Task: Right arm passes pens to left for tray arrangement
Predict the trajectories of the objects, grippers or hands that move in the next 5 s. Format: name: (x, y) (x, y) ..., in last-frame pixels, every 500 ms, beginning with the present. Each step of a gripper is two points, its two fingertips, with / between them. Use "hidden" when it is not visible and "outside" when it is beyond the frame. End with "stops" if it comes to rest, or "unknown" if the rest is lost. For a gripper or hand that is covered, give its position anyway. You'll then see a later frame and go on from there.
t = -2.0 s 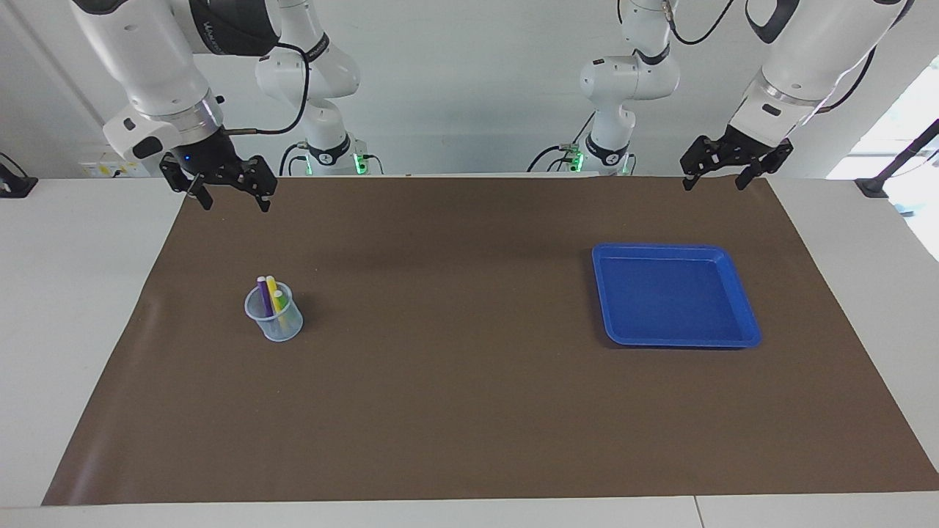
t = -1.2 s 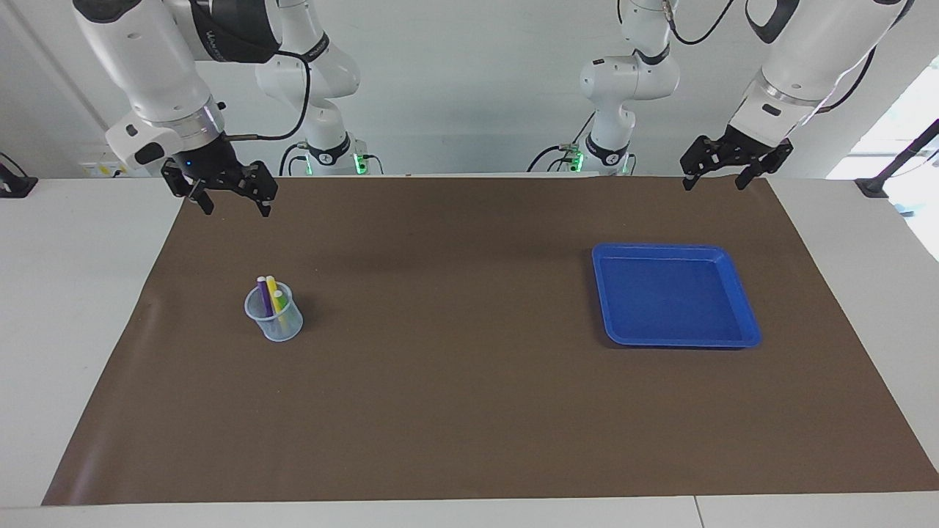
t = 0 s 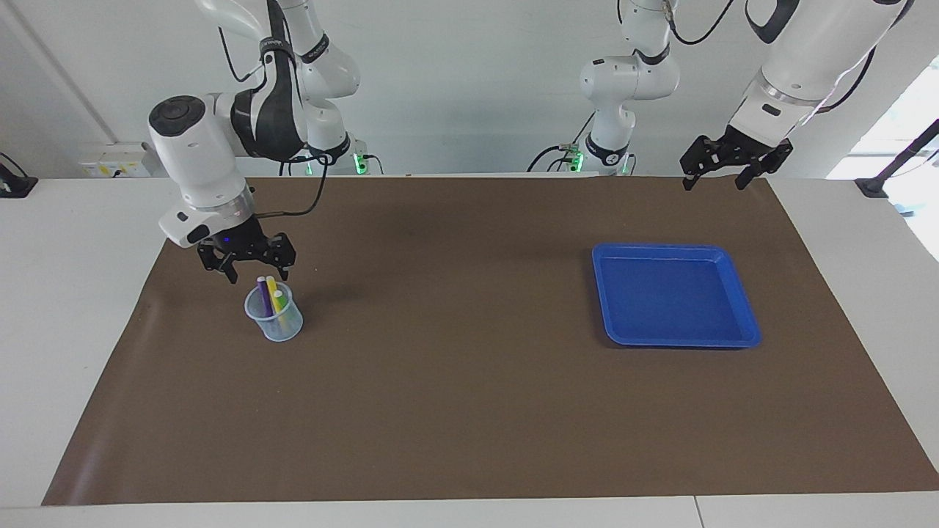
green pen: (282, 309) (282, 309) (282, 309) (282, 309) (280, 302) (274, 284) (265, 254) (321, 244) (459, 219) (514, 198) (537, 192)
robot's left gripper: (690, 186)/(739, 185) (690, 186)/(739, 185) (690, 186)/(739, 185) (690, 186)/(739, 185) (690, 186)/(739, 185) (690, 186)/(739, 185) (692, 179)/(741, 178) (699, 155)/(750, 154) (677, 151)/(720, 152) (618, 184)/(640, 186) (617, 206)/(608, 197)
robot's right gripper: (236, 280)/(284, 277) (251, 294)/(295, 290) (260, 297)/(290, 295) (261, 300)/(291, 298) (276, 301)/(284, 300) (265, 273)/(274, 273) (246, 240)/(255, 239) (327, 229)/(334, 227) (430, 208)/(434, 207) (481, 189)/(484, 188) (507, 185)/(510, 186)

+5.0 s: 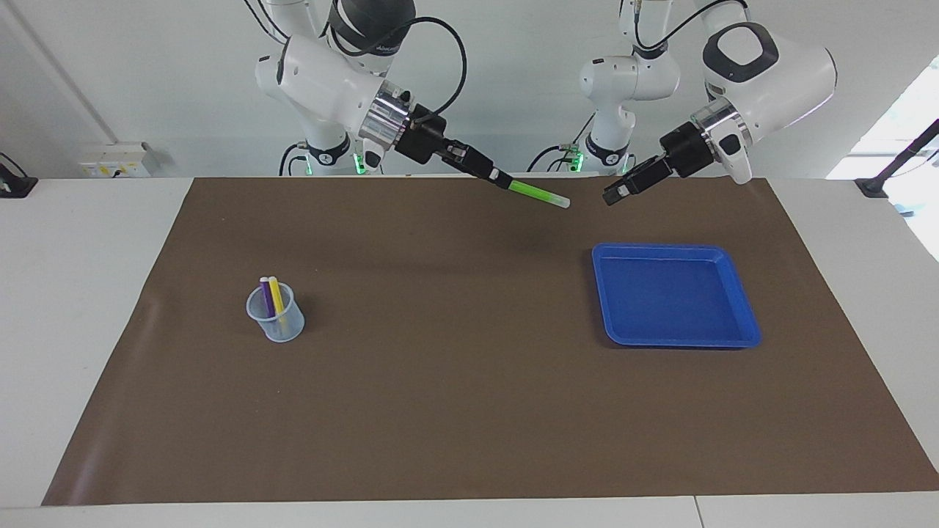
green pen: (537, 192) (542, 197) (555, 205) (563, 202) (566, 201) (564, 202) (562, 202) (562, 202) (562, 202) (565, 206) (587, 228)
robot's left gripper: (616, 205)/(608, 196) (610, 214)/(591, 197) (577, 214)/(565, 196) (571, 219)/(557, 201) (574, 219)/(560, 203) (574, 219)/(563, 206) (568, 215)/(565, 211) (569, 215)/(565, 211) (571, 216)/(568, 212) (584, 227)/(582, 224) (616, 257)/(620, 254)
robot's right gripper: (507, 185)/(510, 186) (518, 191)/(521, 193) (525, 196)/(528, 199) (533, 191)/(537, 193) (535, 191)/(539, 193) (534, 192)/(538, 194) (534, 193)/(538, 195) (533, 193)/(538, 195) (507, 199)/(531, 207) (435, 227)/(463, 235) (332, 259)/(373, 263)

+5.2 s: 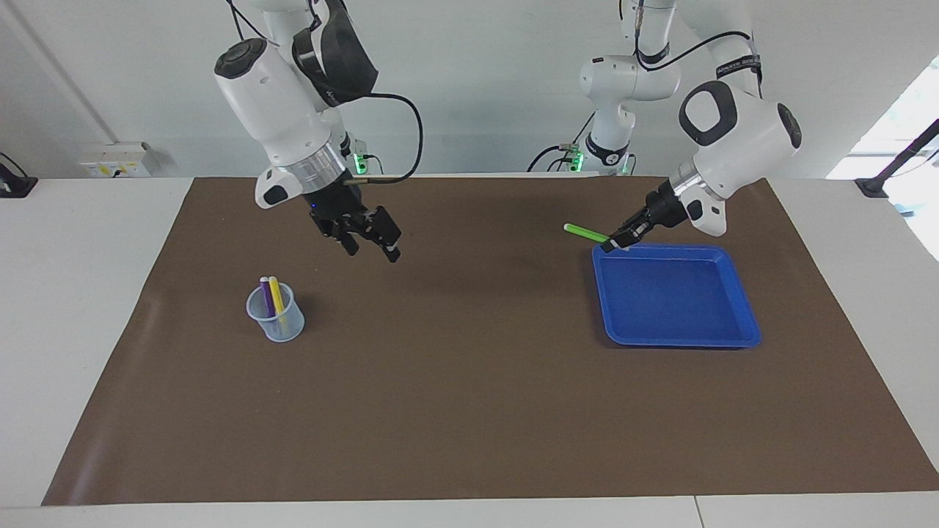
green pen: (596, 236) (643, 274) (640, 282) (637, 292) stops
robot's left gripper: (630, 266)/(635, 263) (646, 294)/(653, 293) (644, 299)/(651, 298) (638, 303)/(655, 302) (630, 305)/(669, 300) (632, 295)/(671, 290) (633, 250)/(665, 241) (636, 229)/(663, 221) stops
robot's right gripper: (296, 267)/(342, 269) (233, 262)/(285, 261) (213, 231)/(267, 231) (232, 258)/(280, 258) (258, 282)/(301, 280) (265, 288)/(307, 286) (270, 290)/(312, 287) (275, 288)/(316, 285) (283, 289)/(316, 287) (290, 291)/(304, 290) (284, 293)/(299, 293)

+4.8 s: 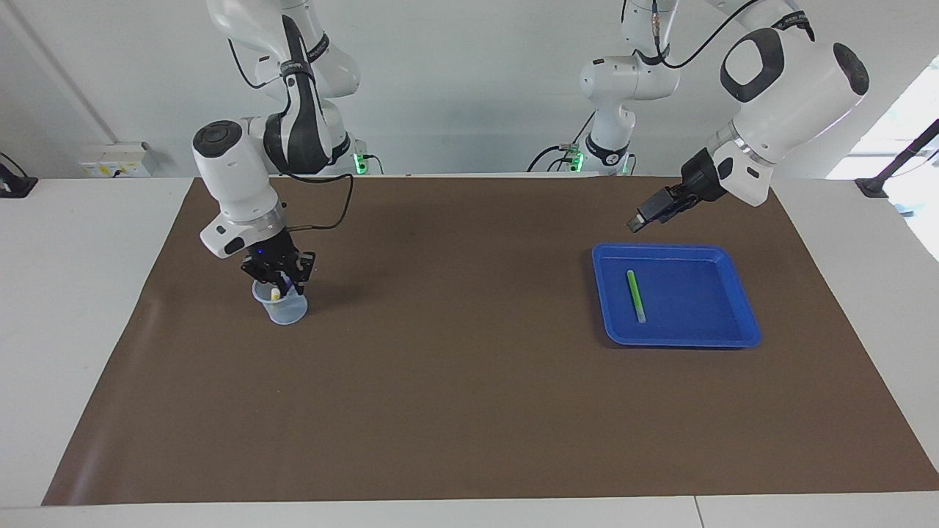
yellow pen: (277, 298) (276, 298) (273, 299) (269, 297) (273, 290) (273, 290) (273, 289) (273, 289) (273, 289) (273, 286) (272, 263)
robot's right gripper: (286, 293)/(301, 292) (284, 291)/(299, 290) (267, 290)/(284, 290) (253, 281)/(272, 281) (238, 274)/(264, 274) (248, 269)/(275, 268) (257, 262)/(283, 260) (258, 267)/(284, 265) (268, 268)/(277, 267) (263, 265)/(271, 265) (244, 221)/(252, 221)

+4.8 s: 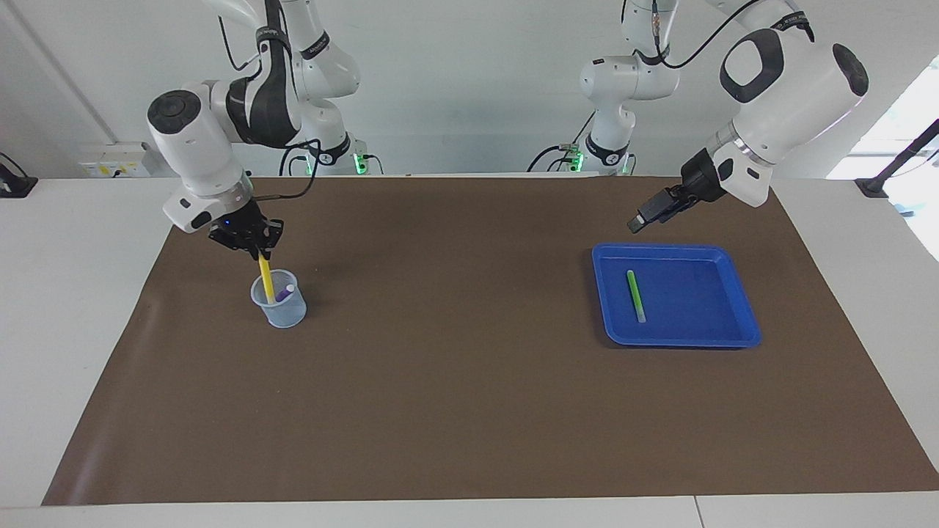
yellow pen: (267, 282) (288, 226) (370, 219) (464, 214) (539, 211) (560, 198) (564, 194) (565, 192) (566, 193) (568, 193) (574, 193)
robot's left gripper: (636, 229)/(661, 220) (659, 229)/(665, 220) (639, 229)/(633, 219) (622, 227)/(611, 219) (592, 215)/(585, 209) (580, 213)/(571, 205) (580, 211)/(571, 203) (575, 210)/(569, 205) (571, 209)/(569, 207) (573, 209)/(571, 208) (579, 212)/(576, 210)
robot's right gripper: (248, 236)/(256, 236) (271, 198)/(279, 196) (355, 191)/(361, 189) (464, 186)/(470, 185) (526, 184)/(532, 183) (545, 170)/(551, 168) (550, 165)/(556, 164) (551, 164)/(557, 163) (552, 163)/(559, 162) (550, 164)/(560, 162) (502, 184)/(539, 177)

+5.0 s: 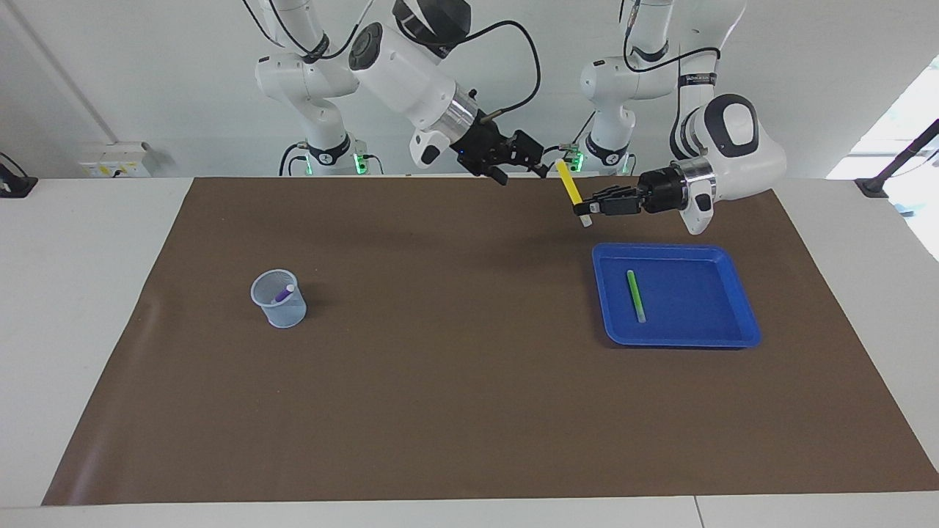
yellow pen: (574, 192) (581, 206) (608, 235) (647, 252) (672, 282) (677, 295) stops
robot's left gripper: (579, 212)/(576, 210) (586, 221)/(587, 220) (612, 251)/(616, 250) (666, 279)/(673, 278) (678, 308)/(685, 308) (678, 311)/(685, 311) (671, 312)/(693, 310) (668, 308)/(707, 303) (666, 260)/(703, 255) (651, 224)/(678, 219) (646, 207)/(657, 203)
robot's right gripper: (506, 182)/(543, 175) (401, 231)/(442, 231) (308, 251)/(355, 255) (254, 257)/(303, 256) (252, 267)/(300, 267) (261, 281)/(307, 279) (262, 288)/(300, 286) (266, 292)/(293, 291) (271, 297)/(286, 296) (265, 300)/(280, 299) (265, 303)/(279, 302)

